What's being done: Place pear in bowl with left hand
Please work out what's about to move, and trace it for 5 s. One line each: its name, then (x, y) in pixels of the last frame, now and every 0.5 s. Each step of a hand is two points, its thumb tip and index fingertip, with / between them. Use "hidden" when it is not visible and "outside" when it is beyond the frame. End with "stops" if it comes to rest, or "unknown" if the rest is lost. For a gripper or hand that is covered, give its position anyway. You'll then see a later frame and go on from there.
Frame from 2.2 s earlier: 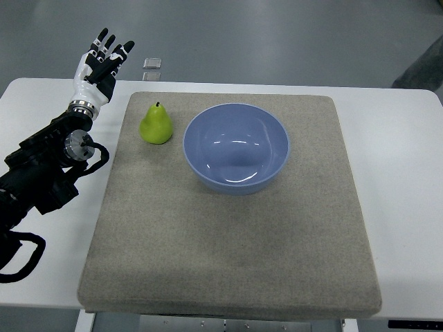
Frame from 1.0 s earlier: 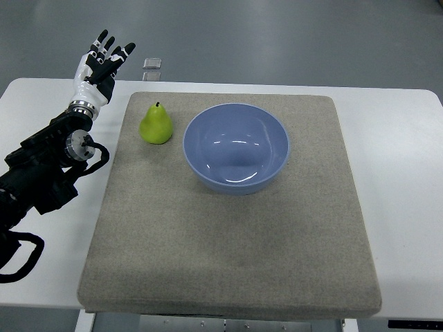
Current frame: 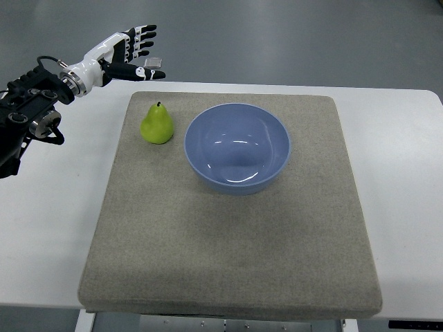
green pear: (156, 126) (156, 126) (156, 126) (156, 126) (156, 126) (157, 125) (157, 123) (157, 124) (156, 125) (158, 109) (174, 99)
black and white robot hand: (163, 75)/(155, 27) (158, 105)/(177, 50) (142, 115)/(177, 74) (135, 130)/(178, 97) (137, 141)/(180, 109) (139, 144)/(180, 110) (142, 143)/(181, 108) (145, 141)/(176, 115) (146, 142)/(172, 119) (149, 126)/(173, 104) (163, 117)/(189, 94)

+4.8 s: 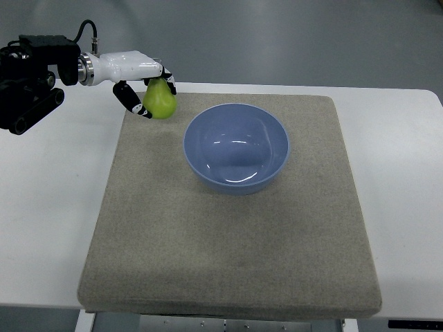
green pear: (160, 99) (191, 100) (222, 102) (242, 113) (246, 140) (238, 145) (242, 149) (247, 162) stops
black and white robot hand: (150, 116)/(174, 93) (179, 118)/(207, 95) (207, 119)/(240, 97) (226, 130)/(261, 109) (230, 154)/(263, 137) (223, 160)/(255, 142) (225, 158)/(269, 133) (207, 126)/(243, 90) (178, 53)/(174, 15) (149, 9)/(117, 0) (147, 4)/(114, 0)

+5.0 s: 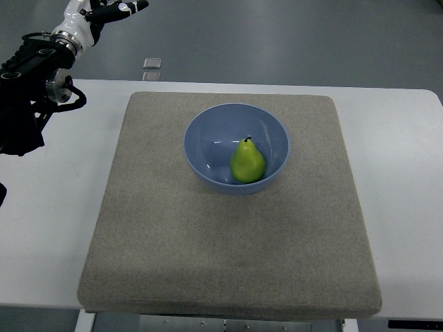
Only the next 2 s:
black and white robot hand: (147, 3)/(114, 0) (136, 10)/(110, 0) (132, 14)/(109, 5) (130, 23)/(106, 14) (128, 28)/(104, 19)

